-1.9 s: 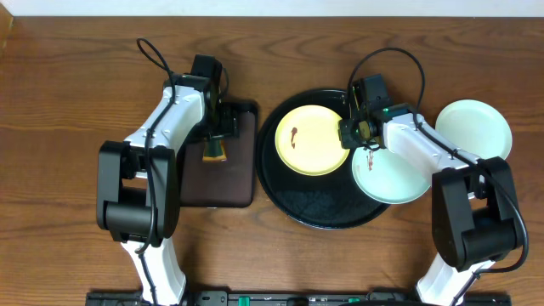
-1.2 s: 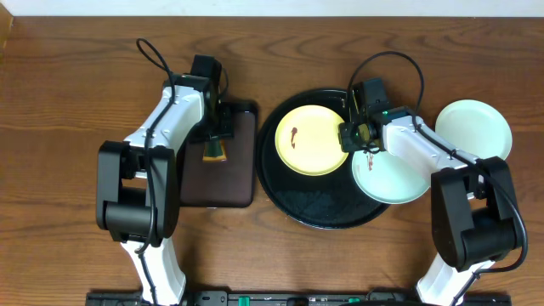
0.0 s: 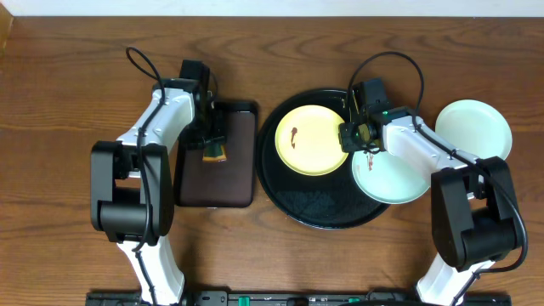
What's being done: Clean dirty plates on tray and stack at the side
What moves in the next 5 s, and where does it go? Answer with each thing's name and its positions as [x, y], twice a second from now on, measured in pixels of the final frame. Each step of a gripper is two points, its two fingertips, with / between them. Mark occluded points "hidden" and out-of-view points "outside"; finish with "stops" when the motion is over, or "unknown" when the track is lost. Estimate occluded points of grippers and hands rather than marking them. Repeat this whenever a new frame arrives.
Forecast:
yellow and green sponge: [214, 147] [214, 147] [218, 143] [221, 139] [224, 136] [224, 136] [224, 136] [224, 136] [217, 135] [208, 133] hidden
pale green plate: [393, 167] [393, 167] [393, 167] [393, 167] [393, 167] [393, 167] [393, 167] [393, 167] [393, 168] [393, 168] [388, 180]
robot's left gripper: [204, 145]/[221, 141] [205, 142]/[223, 138] [204, 130]/[228, 125] [205, 128]/[227, 123] [212, 124]/[221, 122] [189, 126]/[222, 118] [208, 123]/[235, 116] [209, 130]/[232, 123] [215, 132]/[230, 128] [204, 128]/[206, 128] [189, 103]/[191, 103]

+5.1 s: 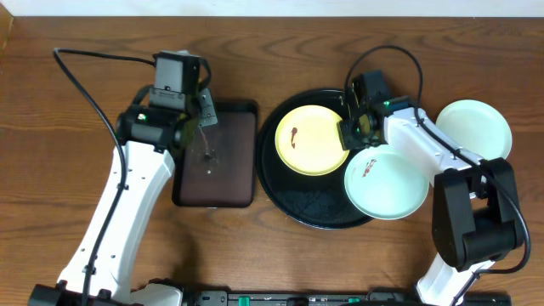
yellow and green sponge: hidden hidden hidden [214, 130] [214, 131] [214, 131] [214, 129] [214, 116] [251, 116] [297, 125] [300, 137]
robot's left gripper: [190, 103]/[192, 102] [187, 101]/[189, 101] [203, 117]/[205, 117] [207, 124]/[208, 123] [208, 124]/[210, 124] [208, 124]/[210, 124] [208, 124]/[210, 124] [203, 114]/[205, 114] [257, 105]/[259, 105] [299, 119]/[301, 120] [297, 130]/[299, 130]
robot's right gripper: [341, 139]/[359, 135] [339, 132]/[361, 127] [340, 127]/[358, 123] [343, 129]/[355, 127] [347, 141]/[355, 141] [350, 141]/[352, 141] [355, 136]/[355, 136] stops

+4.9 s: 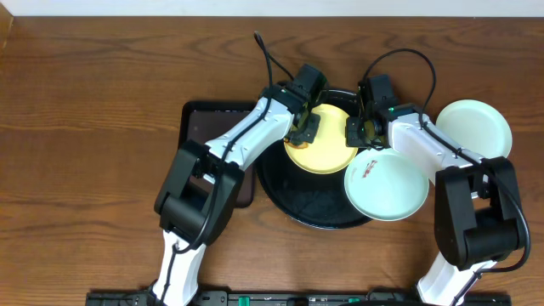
yellow and green sponge: [300, 137] [300, 138] [300, 139] [312, 150] [318, 99] [240, 124] [208, 134] stops
yellow plate: [321, 139] [321, 139] [321, 139] [321, 139] [321, 139] [321, 139] [321, 139] [323, 132] [328, 122] [333, 111] [330, 112]
robot's left gripper: [298, 129]/[299, 130] [297, 131]/[298, 131] [298, 134]/[300, 134] [314, 149]/[316, 150] [316, 101]/[318, 101] [215, 118]/[216, 118] [204, 127]/[206, 127] stops
robot's right gripper: [357, 136]/[357, 136] [357, 137]/[357, 137] [357, 137]/[357, 137] [357, 137]/[357, 137] [357, 137]/[357, 137] [354, 135]/[360, 135] [355, 136]/[355, 136] [364, 100]/[364, 100] [369, 82]/[369, 82] [347, 94]/[347, 94] [343, 95]/[343, 95]

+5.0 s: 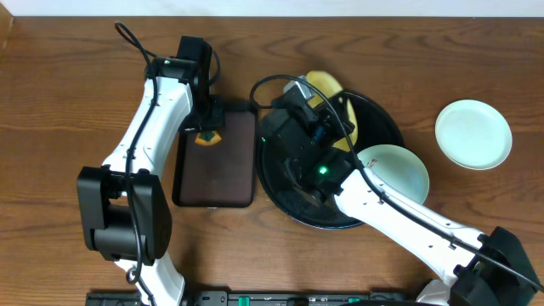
yellow plate: [330, 112] [383, 96] [441, 103] [478, 128] [475, 130] stops
pale green plate: [387, 182] [387, 182] [387, 182] [387, 182] [387, 182] [387, 182] [385, 180] [374, 172] [363, 165] [349, 159] [347, 158]
robot's right gripper: [343, 95]/[343, 95] [360, 101]/[360, 101] [514, 115]/[514, 115] [504, 141]/[518, 155] [504, 124]/[521, 138] [430, 176]/[453, 187] [415, 195]/[433, 205] [421, 202]/[421, 202] [396, 163]/[396, 163] [364, 161]/[372, 164] [379, 146]/[393, 148]

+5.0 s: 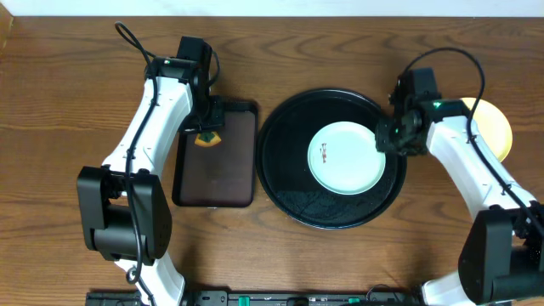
yellow and green sponge: [208, 135] [208, 135] [208, 135] [208, 135] [214, 135] [217, 135] [219, 132] [230, 118] [254, 120] [289, 134] [310, 144]
pale green plate: [347, 158] [347, 158] [330, 153] [330, 151] [330, 150] [333, 151] stops
robot's left gripper: [204, 128]/[206, 128] [204, 128]/[206, 128] [204, 128]/[205, 128] [204, 128]/[206, 128] [214, 128]/[216, 128] [214, 128]/[216, 128] [214, 127]/[216, 127] [218, 116]/[220, 116] [283, 114]/[285, 114] [301, 131]/[302, 131] [311, 137]/[312, 137]
robot's right gripper: [379, 146]/[393, 148] [380, 166]/[382, 166] [361, 158]/[365, 160] [363, 144]/[377, 147] [364, 146]/[374, 147] [367, 149]/[367, 149] [362, 153]/[377, 156] [366, 145]/[378, 146] [369, 153]/[374, 153] stops

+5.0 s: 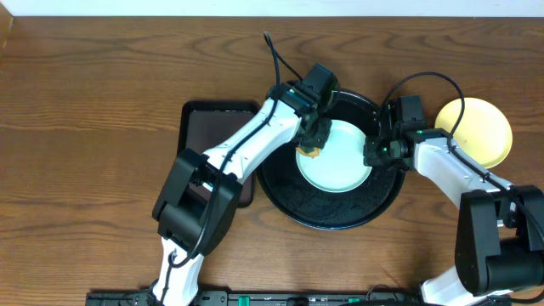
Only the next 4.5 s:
yellow and green sponge: [310, 144] [312, 149] [313, 151] [314, 153] [285, 150] [248, 146] [212, 142] [211, 152] stops
pale green plate: [334, 156] [334, 156] [334, 156] [334, 156] [334, 156] [334, 156] [334, 156] [334, 156] [340, 145] [338, 137]
robot's left gripper: [311, 137]/[312, 137] [311, 142]/[313, 143] [313, 143]/[314, 144] [315, 148]/[316, 148] [332, 167]/[334, 167] [270, 113]/[272, 113] [207, 136]/[208, 136] [197, 145]/[217, 143] [192, 146]/[222, 142] [191, 146]/[223, 142]
robot's right gripper: [370, 154]/[370, 154] [370, 154]/[370, 154] [370, 154]/[370, 154] [370, 154]/[370, 154] [370, 154]/[370, 154] [370, 154]/[370, 154] [370, 154]/[370, 154] [368, 156]/[374, 156] [372, 146]/[372, 146] [368, 117]/[368, 117]

